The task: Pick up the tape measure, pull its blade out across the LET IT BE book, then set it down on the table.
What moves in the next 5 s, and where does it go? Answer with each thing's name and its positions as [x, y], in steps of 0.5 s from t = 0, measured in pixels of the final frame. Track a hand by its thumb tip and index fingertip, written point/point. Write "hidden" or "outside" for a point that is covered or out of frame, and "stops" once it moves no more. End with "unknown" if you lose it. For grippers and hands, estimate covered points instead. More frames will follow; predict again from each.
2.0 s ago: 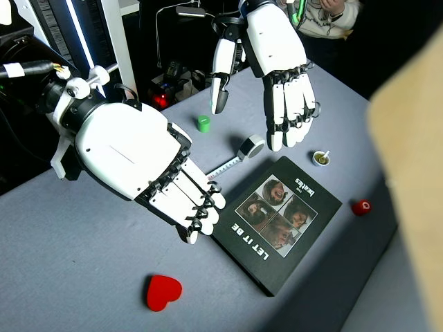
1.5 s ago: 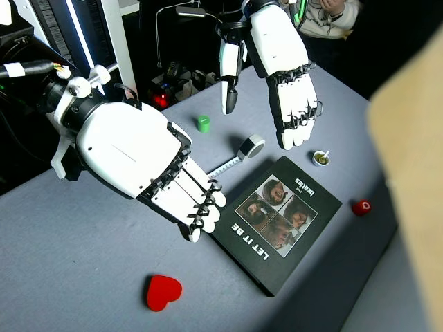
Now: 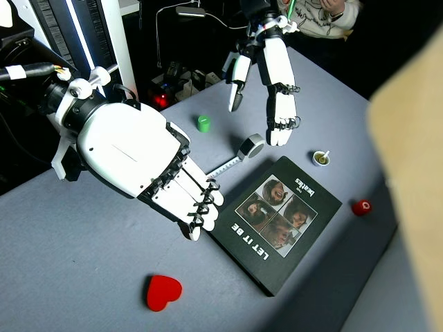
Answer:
grey tape measure: [251, 147] [251, 147] [251, 147] [251, 147] [251, 147] [248, 146] [243, 142] [241, 142] [276, 136] [318, 137] [322, 138]
left robot hand: [188, 169]/[221, 202] [188, 169]/[221, 202] [188, 169]/[222, 202] [188, 169]/[223, 202] [188, 169]/[222, 202] [188, 169]/[222, 202] [188, 169]/[222, 202] [189, 171]/[222, 201] [214, 168]/[242, 190] [253, 176]/[258, 202] [266, 187]/[278, 212]
right robot hand: [232, 111]/[273, 144] [233, 120]/[272, 153] [234, 124]/[272, 156] [232, 126]/[268, 157] [232, 129]/[266, 160] [234, 132]/[259, 157] [237, 135]/[248, 152] [235, 134]/[246, 152] [270, 127]/[281, 148] [311, 129]/[325, 151] [313, 131]/[329, 152]

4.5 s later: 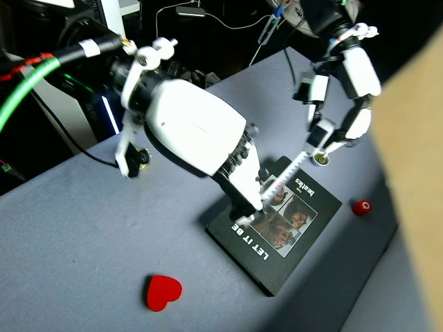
grey tape measure: [318, 137] [322, 138] [325, 139] [325, 139] [325, 139] [326, 138] [327, 138] [328, 138] [329, 138] [325, 138] [325, 138]
left robot hand: [253, 176]/[258, 202] [266, 187]/[278, 212] [278, 198]/[299, 223] [275, 206]/[296, 232] [271, 214]/[292, 242] [266, 218]/[289, 245] [266, 218]/[286, 243] [269, 219]/[276, 232] [269, 219]/[272, 228] [256, 223]/[260, 233] [235, 245]/[239, 255]
right robot hand: [311, 129]/[325, 151] [313, 131]/[329, 152] [314, 132]/[332, 153] [314, 132]/[332, 153] [314, 132]/[332, 153] [315, 132]/[333, 153] [315, 132]/[334, 153] [316, 132]/[336, 153] [317, 132]/[337, 153] [314, 131]/[332, 152] [313, 131]/[332, 152]

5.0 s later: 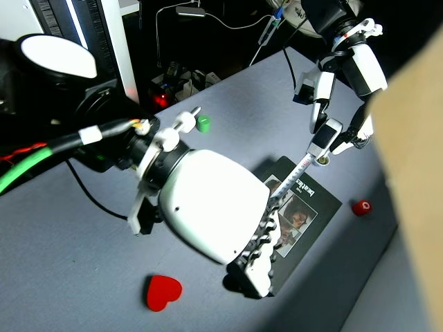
grey tape measure: [325, 138] [324, 138] [323, 138] [325, 137] [326, 137] [326, 137] [325, 137] [324, 138] [323, 140] [331, 143] [341, 142]
left robot hand: [235, 245]/[239, 255] [220, 263]/[224, 273] [207, 279]/[212, 290] [202, 288]/[206, 299] [189, 307]/[193, 318] [181, 318]/[186, 329] [191, 299]/[205, 316] [217, 253]/[253, 285] [239, 181]/[293, 223] [239, 166]/[299, 207] [234, 165]/[288, 207]
right robot hand: [313, 131]/[332, 152] [312, 131]/[332, 152] [312, 131]/[331, 153] [312, 131]/[332, 152] [313, 131]/[334, 152] [314, 131]/[334, 152] [313, 132]/[333, 152] [312, 132]/[331, 153] [314, 133]/[331, 154] [323, 136]/[338, 154] [333, 136]/[349, 154]

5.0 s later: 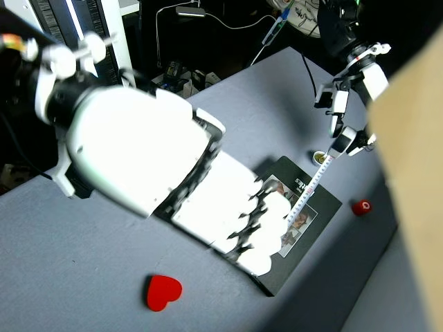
grey tape measure: [341, 142] [337, 144] [333, 146] [330, 147] [320, 138] [310, 130] [299, 123] [284, 124] [277, 130] [282, 134] [282, 141]
left robot hand: [234, 165]/[288, 207] [235, 161]/[287, 201] [236, 157]/[287, 195] [237, 154]/[287, 188] [236, 154]/[285, 188] [234, 155]/[283, 189] [233, 155]/[282, 189] [232, 153]/[282, 187] [232, 151]/[282, 184] stops
right robot hand: [333, 136]/[349, 154] [329, 138]/[344, 155] [326, 139]/[340, 156] [323, 140]/[336, 158] [313, 131]/[326, 150] [304, 122]/[317, 141] [293, 115]/[306, 135] [280, 118]/[289, 137] [271, 124]/[282, 142] [278, 126]/[293, 143] [287, 126]/[320, 148]

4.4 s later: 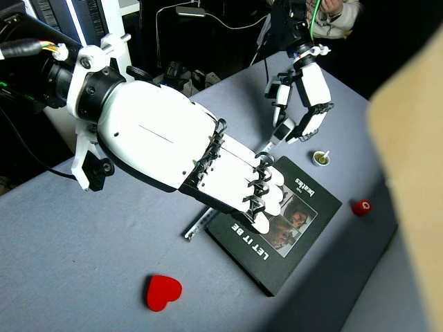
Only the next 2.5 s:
grey tape measure: [282, 132] [282, 140] [283, 147] stops
left robot hand: [232, 149]/[282, 183] [232, 149]/[282, 181] [231, 148]/[282, 180] [218, 159]/[234, 192] [203, 167]/[198, 187] [201, 167]/[192, 183]
right robot hand: [276, 126]/[288, 142] [285, 126]/[315, 147] [293, 126]/[342, 151] [308, 135]/[347, 161] [280, 132]/[304, 140] [259, 132]/[279, 136]

